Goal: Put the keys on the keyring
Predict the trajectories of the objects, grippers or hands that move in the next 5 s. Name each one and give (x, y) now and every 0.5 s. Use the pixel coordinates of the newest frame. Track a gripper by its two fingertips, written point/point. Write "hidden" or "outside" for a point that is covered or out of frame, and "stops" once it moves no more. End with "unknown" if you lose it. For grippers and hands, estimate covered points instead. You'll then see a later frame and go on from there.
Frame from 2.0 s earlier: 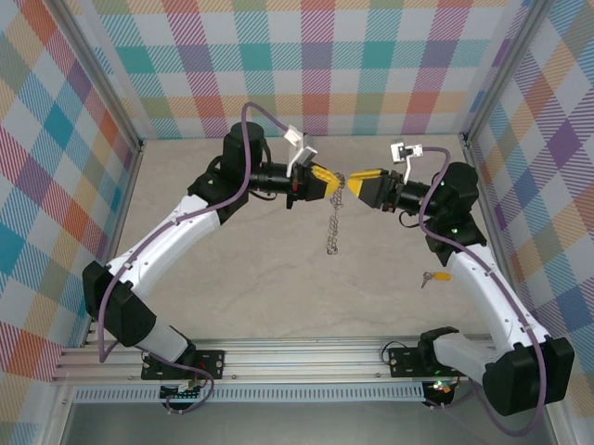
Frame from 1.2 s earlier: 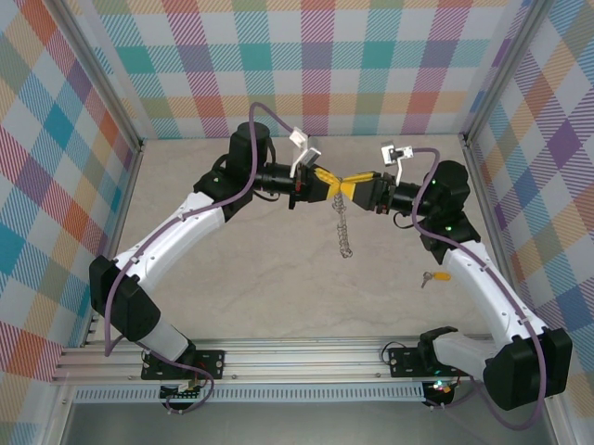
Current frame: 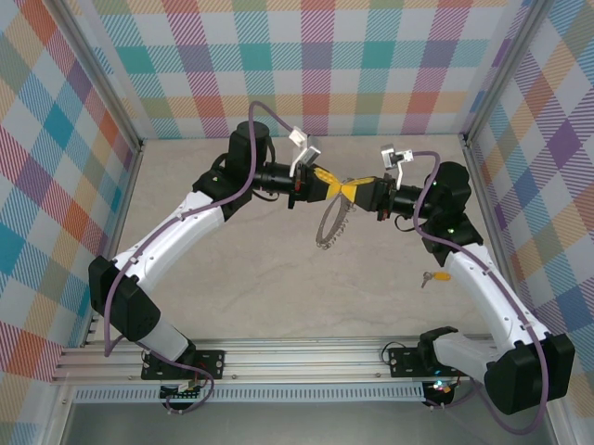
large metal keyring with small rings: (335, 214) (339, 213) (338, 208) (350, 196) (351, 190) (352, 190) (348, 190) (349, 192) (346, 193) (348, 201) (333, 208)
robot's left gripper: (340, 188)/(340, 188) (324, 167)/(327, 174) (329, 166)/(330, 170) (335, 158)/(335, 161) (341, 160)/(341, 163) (345, 158)/(345, 161) (346, 159)/(346, 163) (346, 158)/(346, 162) (350, 160)/(350, 161) (352, 171)/(352, 171) (346, 173)/(346, 173)
robot's right gripper: (343, 188)/(343, 188) (347, 186)/(348, 186) (352, 176)/(352, 176) (362, 165)/(362, 165) (364, 161)/(364, 161) (358, 160)/(359, 159) (357, 159)/(357, 159) (356, 160)/(356, 159) (355, 160)/(355, 160) (366, 162)/(370, 154) (371, 169)/(375, 165)

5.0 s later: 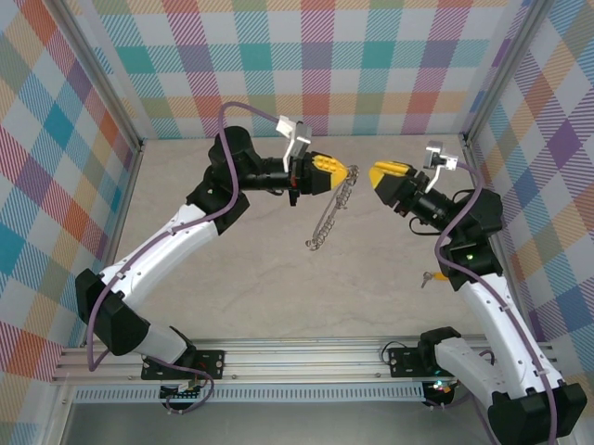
large metal keyring with small rings: (333, 208) (346, 207) (335, 210) (323, 212) (321, 208) (320, 205) (323, 203) (326, 201) stops
robot's left gripper: (346, 173)/(346, 173) (350, 178)/(350, 178) (343, 177)/(343, 177) (322, 182)/(322, 182) (319, 179)/(319, 180) (318, 180)/(318, 180) (317, 178)/(317, 178) (319, 177)/(320, 177) (322, 173)/(322, 173) stops
robot's right gripper: (371, 170)/(375, 165) (362, 181)/(364, 176) (374, 184)/(385, 187) (399, 225)/(419, 251) (414, 247)/(427, 271) (421, 256)/(430, 274) (425, 262)/(432, 278) (430, 269)/(435, 282) (433, 270)/(437, 280) stops

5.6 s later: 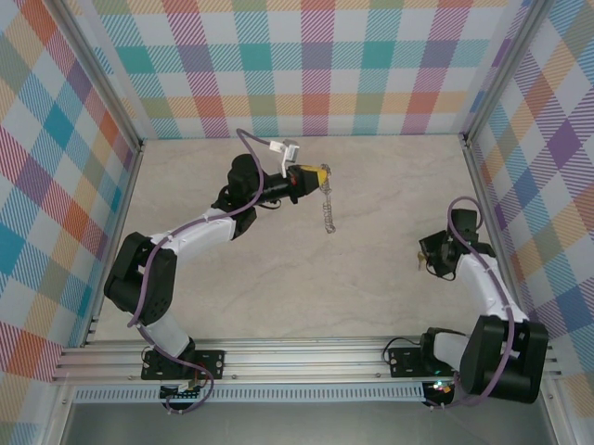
large metal keyring with small rings: (327, 198) (320, 202) (316, 208) (314, 212) (313, 213) (312, 214) (312, 214) (313, 215) (314, 213) (318, 205) (329, 209)
key with yellow tag: (427, 259) (393, 249) (372, 254) (367, 265) (368, 266) (368, 267) hidden hidden hidden (358, 186) (354, 192)
robot's left gripper: (325, 173)/(325, 173) (317, 178)/(317, 178) (311, 186)/(311, 186) (309, 185)/(309, 186) (308, 187)/(308, 187) (308, 188)/(308, 188) (307, 190)/(307, 190) (307, 190)/(307, 190) (308, 189)/(309, 189) (316, 178)/(316, 178) (336, 184)/(336, 184)
robot's right gripper: (427, 252)/(427, 253) (390, 238)/(390, 239) (365, 254)/(365, 254) (358, 257)/(366, 260) (363, 254)/(372, 257) (363, 263)/(371, 265) (362, 260)/(368, 262) (365, 260)/(365, 261) (359, 228)/(359, 228) (358, 178)/(359, 178) (356, 185)/(356, 185)

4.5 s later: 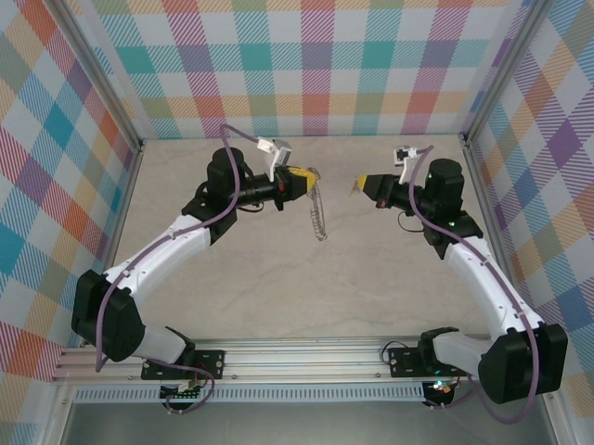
large metal keyring with small rings: (317, 205) (328, 208) (338, 214) (340, 213) (338, 215) (338, 217) (339, 218) (340, 219) (345, 215) stops
key with yellow tag: (358, 186) (353, 191) (355, 200) (352, 197) stops
robot's left gripper: (315, 178)/(315, 178) (335, 183)/(335, 184) (339, 187)/(339, 187) (340, 187)/(340, 187) (342, 189)/(342, 189) (342, 189)/(342, 189) (342, 191)/(343, 191) (344, 191)/(344, 192) (349, 191)/(349, 191) (350, 188)/(350, 189) (346, 185)/(346, 185)
robot's right gripper: (359, 179)/(359, 179) (356, 184)/(356, 184) (361, 190)/(361, 190) (356, 187)/(356, 187) (349, 188)/(349, 187) (350, 185)/(350, 185) (353, 183)/(353, 182) (352, 185)/(352, 185) (354, 191)/(354, 191) (358, 193)/(358, 193) (363, 190)/(368, 187)

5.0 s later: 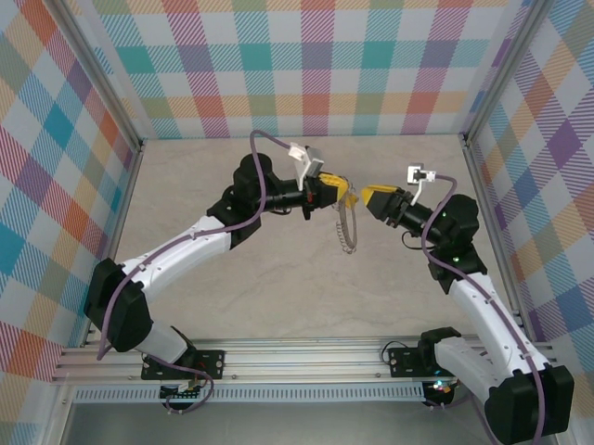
large metal keyring with small rings: (346, 216) (344, 211) (341, 206) (338, 202) (332, 199) (321, 196) (327, 198) stops
key with yellow tag: (350, 198) (346, 193) (344, 189) (342, 187) (339, 187) (333, 188) (334, 187) stops
robot's left gripper: (345, 184)/(345, 185) (337, 176)/(337, 176) (338, 172)/(338, 172) (338, 171)/(338, 171) (335, 169)/(335, 169) (335, 170)/(335, 170) (332, 166)/(332, 166) stops
robot's right gripper: (363, 190)/(368, 188) (347, 200)/(353, 198) (341, 191)/(349, 187) (340, 190)/(344, 188) (336, 190)/(336, 190) (328, 195)/(328, 195) (349, 195)/(356, 191) (342, 169)/(349, 168) (339, 162)/(343, 162) (336, 162)/(339, 162) (335, 166)/(337, 166)

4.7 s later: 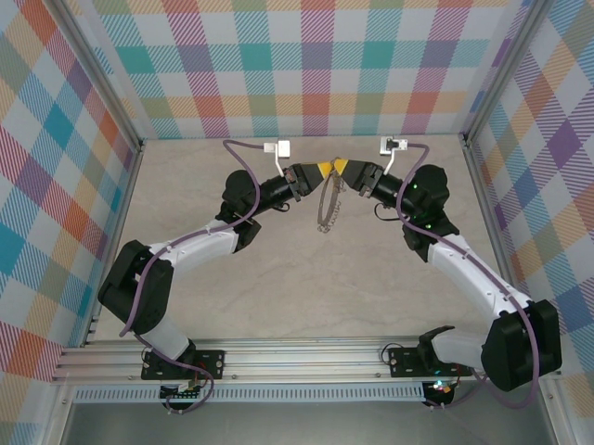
large metal keyring with small rings: (329, 196) (329, 197) (329, 197) (328, 199) (326, 204) (319, 209) stops
key with yellow tag: (337, 183) (335, 183) (334, 182) (337, 185) (339, 192) (329, 197) stops
robot's left gripper: (329, 164)/(329, 164) (329, 164)/(329, 164) (329, 164)/(329, 164) (327, 164)/(328, 164) (299, 155)/(304, 156) (310, 164)/(313, 167) (314, 173)/(316, 175) (317, 174)/(319, 176) (322, 176)/(324, 179) stops
robot's right gripper: (336, 162)/(338, 163) (335, 165)/(337, 166) (333, 166)/(335, 166) (334, 167)/(334, 167) (337, 172)/(337, 172) (330, 184)/(330, 184) (329, 180)/(329, 180) stops

